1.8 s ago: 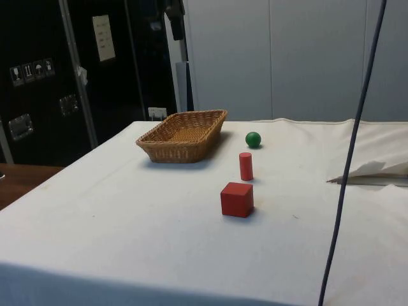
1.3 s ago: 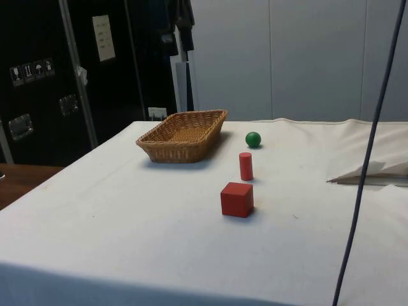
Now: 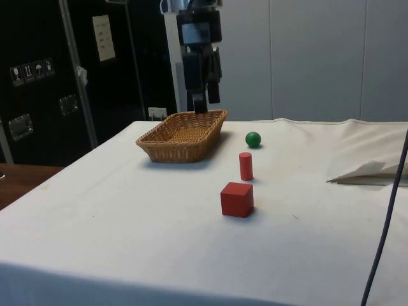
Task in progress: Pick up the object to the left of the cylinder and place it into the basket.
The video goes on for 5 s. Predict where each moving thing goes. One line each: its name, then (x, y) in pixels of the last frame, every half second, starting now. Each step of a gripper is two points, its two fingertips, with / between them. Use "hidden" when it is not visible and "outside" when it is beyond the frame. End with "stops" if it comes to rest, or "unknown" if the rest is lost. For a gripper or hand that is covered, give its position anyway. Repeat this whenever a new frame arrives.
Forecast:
red cube: (237, 200) (237, 200) (237, 200) (237, 200) (237, 200) (237, 200) (237, 200) (233, 197) (226, 191) (217, 184) (205, 168)
robot gripper: (201, 112)/(215, 103) (207, 133)/(222, 121) (213, 152)/(228, 137) (217, 167)/(233, 150) (220, 182)/(237, 162) (223, 195)/(239, 174) (225, 207)/(242, 186) (223, 208)/(239, 189) (219, 202)/(232, 186) (213, 193)/(224, 180) (198, 177)/(211, 164)

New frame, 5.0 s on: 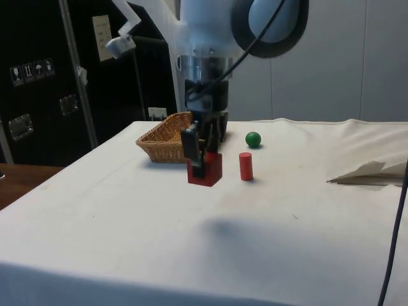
red cube: (205, 168) (194, 154) (184, 138) (174, 126) (167, 118) (173, 113) (180, 110) (185, 110) (187, 115) (186, 124) (186, 128)
robot gripper: (198, 177)/(211, 164) (187, 161)/(201, 149) (177, 146)/(191, 135) (168, 133)/(182, 122) (160, 124)/(174, 115) (166, 119)/(179, 110) (174, 116)/(186, 107) (179, 116)/(191, 108) (181, 121)/(192, 113) (180, 129)/(191, 121) (179, 131)/(191, 122)

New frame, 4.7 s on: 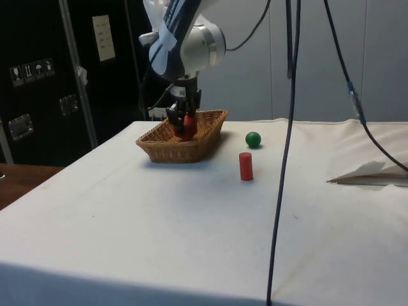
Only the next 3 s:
robot gripper: (180, 133)/(191, 124) (178, 130)/(191, 120) (177, 127)/(192, 117) (175, 125)/(193, 113) (169, 111)/(188, 100) (162, 97)/(183, 88) (158, 88)/(180, 80)

